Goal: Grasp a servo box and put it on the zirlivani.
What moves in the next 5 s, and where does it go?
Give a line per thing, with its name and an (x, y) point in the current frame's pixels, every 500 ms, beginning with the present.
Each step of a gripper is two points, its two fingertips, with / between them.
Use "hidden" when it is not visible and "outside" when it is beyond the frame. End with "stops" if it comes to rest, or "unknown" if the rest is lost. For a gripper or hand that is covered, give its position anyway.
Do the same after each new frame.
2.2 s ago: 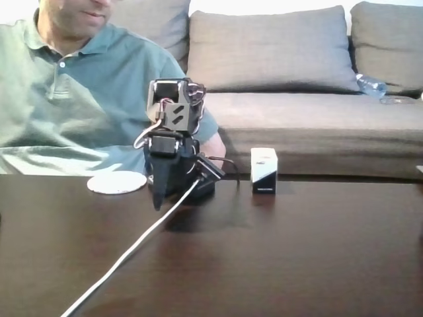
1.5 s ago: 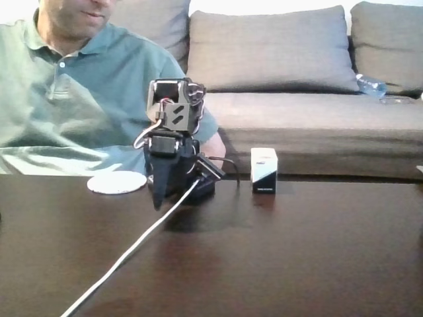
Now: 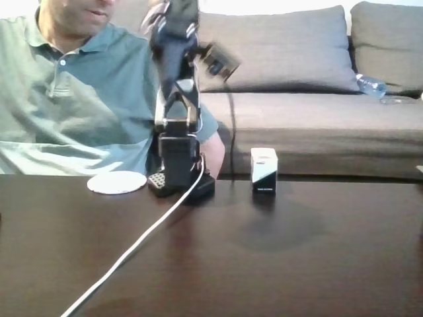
black and white servo box: (264, 171) (264, 171) (264, 171) (264, 171) (264, 171) (264, 171) (262, 171) (249, 171) stops
gripper: (171, 101)/(171, 101) (273, 104)/(282, 100) (266, 124)/(270, 123) (265, 118)/(265, 118) (264, 140)/(265, 140) (262, 143)/(282, 138) (257, 156)/(281, 152) (244, 156)/(268, 155) (242, 152)/(264, 149) (238, 156)/(259, 155) (237, 159)/(260, 159)

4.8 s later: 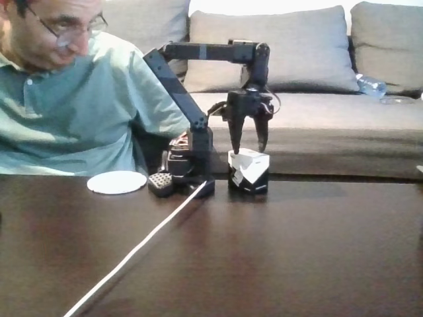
black and white servo box: (249, 171) (245, 172) (274, 129) (186, 87) (102, 107) (104, 157) (105, 164) (101, 169) (97, 174) (88, 180) (85, 181)
gripper: (237, 155)/(259, 154) (236, 169)/(256, 169) (266, 143)/(280, 141) (202, 98)/(209, 88) (101, 108)/(89, 102) (113, 168)/(99, 168) (117, 167)/(103, 167) (116, 163)/(103, 164) (115, 166)/(93, 167) (114, 169)/(87, 171) (108, 136)/(83, 128)

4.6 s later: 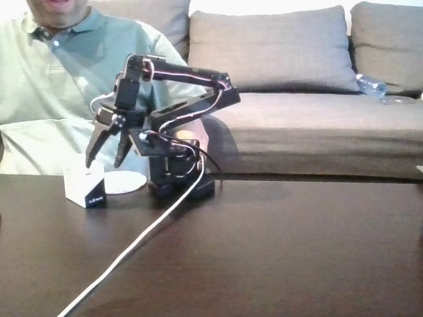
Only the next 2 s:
gripper: (116, 169)/(90, 172) (112, 138)/(93, 130) (191, 196)/(191, 196) (199, 191)/(199, 191) (185, 206)/(185, 206)

